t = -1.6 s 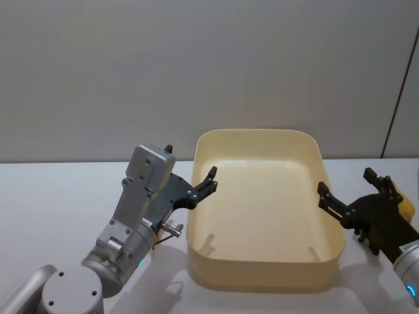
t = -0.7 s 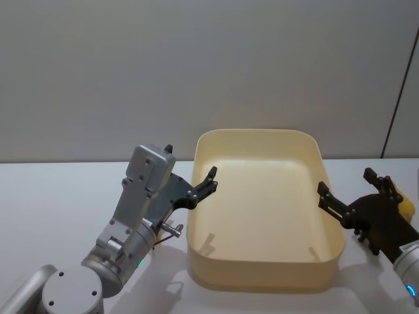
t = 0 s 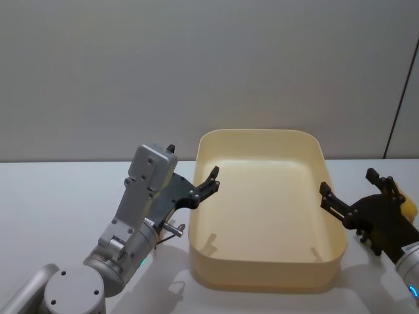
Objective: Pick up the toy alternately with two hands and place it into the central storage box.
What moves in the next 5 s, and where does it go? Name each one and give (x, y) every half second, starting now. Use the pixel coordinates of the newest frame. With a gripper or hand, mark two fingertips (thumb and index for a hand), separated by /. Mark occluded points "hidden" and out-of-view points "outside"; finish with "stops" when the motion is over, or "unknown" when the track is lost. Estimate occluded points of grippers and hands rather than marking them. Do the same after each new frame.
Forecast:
black toy panther: (367, 229) (367, 229) (367, 229) (367, 229) (367, 229) (367, 229) (369, 228) (371, 227) (356, 192) (336, 141) (306, 146)
right robot hand: (323, 184)/(370, 170) (322, 184)/(369, 170) (325, 186)/(372, 173) (340, 198)/(388, 187) (353, 213)/(400, 206) (352, 223)/(397, 219) (357, 224)/(390, 221) (362, 224)/(382, 222) (346, 192)/(367, 187) (325, 148)/(346, 137) (298, 155)/(317, 142)
robot's right gripper: (321, 186)/(364, 172) (321, 186)/(364, 172) (321, 187)/(365, 173) (341, 198)/(386, 187) (353, 220)/(397, 213) (352, 227)/(395, 222) (355, 226)/(385, 223) (362, 226)/(376, 224) (351, 200)/(366, 198) (329, 142)/(343, 140) (299, 146)/(313, 143)

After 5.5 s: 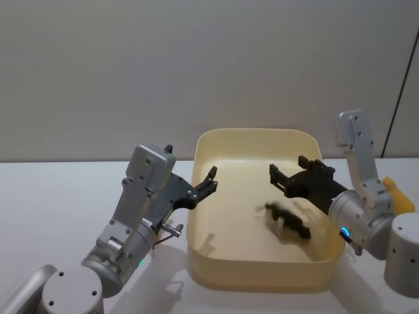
black toy panther: (287, 220) (280, 232) (275, 241) stops
yellow toy cow: (397, 202) (397, 202) (397, 202) (397, 202) (397, 202) (397, 202) (397, 200) (385, 188) (354, 157) (320, 147) (301, 183)
right robot hand: (272, 166)/(301, 158) (308, 158)/(345, 151) (343, 157)/(384, 152) (381, 181)/(404, 179) (408, 202)/(418, 201) (390, 208)/(418, 203) (383, 205)/(412, 200) (375, 193)/(397, 191) (345, 163)/(366, 160) (311, 154)/(332, 150) (286, 164)/(312, 156)
robot's right gripper: (273, 168)/(297, 160) (292, 153)/(331, 144) (344, 159)/(386, 153) (397, 184)/outside (410, 206)/outside (387, 210)/outside (382, 207)/(409, 202) (379, 200)/(393, 197) (347, 162)/(361, 159) (309, 151)/(321, 147) (280, 169)/(298, 162)

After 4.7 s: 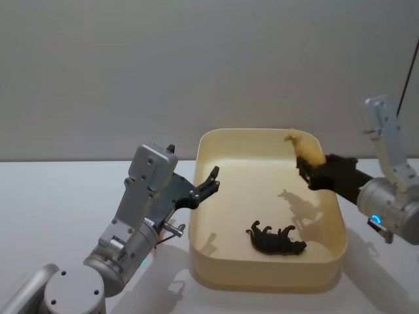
yellow toy cow: (307, 151) (298, 203) (294, 224) stops
orange toy tiger: (158, 213) (158, 213) (158, 213) (158, 213) (158, 213) (158, 213) (158, 213) (158, 213) (157, 212) (162, 207) (168, 201)
left robot hand: (217, 168)/(172, 146) (215, 168)/(170, 146) (215, 168)/(170, 147) (215, 168)/(170, 147) (204, 174)/(159, 155) (182, 188)/(138, 172) (169, 201)/(127, 187) (173, 210)/(134, 195) (171, 212)/(136, 200) (172, 208)/(145, 198) (173, 203)/(157, 195)
right robot hand: (299, 158)/(321, 154) (277, 168)/(306, 157) (282, 166)/(318, 153) (303, 160)/(342, 149) (312, 157)/(352, 147) (314, 157)/(354, 147) stops
robot's left gripper: (169, 155)/(210, 176) (168, 155)/(210, 176) (169, 155)/(210, 176) (169, 155)/(210, 176) (160, 162)/(202, 181) (131, 186)/(173, 200) (123, 196)/(163, 209) (131, 205)/(168, 219) (133, 209)/(168, 222) (141, 212)/(162, 219) (155, 208)/(166, 212)
robot's right gripper: (298, 161)/(310, 156) (272, 173)/(296, 162) (279, 169)/(314, 156) (304, 162)/(341, 151) (312, 161)/(349, 150) (315, 160)/(352, 150) stops

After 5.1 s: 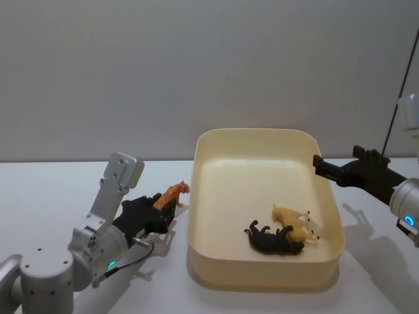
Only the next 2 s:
orange toy tiger: (169, 200) (178, 176) (189, 160) (222, 152) (236, 210)
left robot hand: (174, 201)/(159, 195) (182, 179)/(168, 171) (194, 164)/(179, 153) (225, 158)/(211, 145) (256, 158)/(235, 139)
robot's left gripper: (158, 204)/(169, 209) (165, 180)/(176, 185) (174, 162)/(185, 168) (208, 154)/(218, 162) (232, 148)/(250, 163)

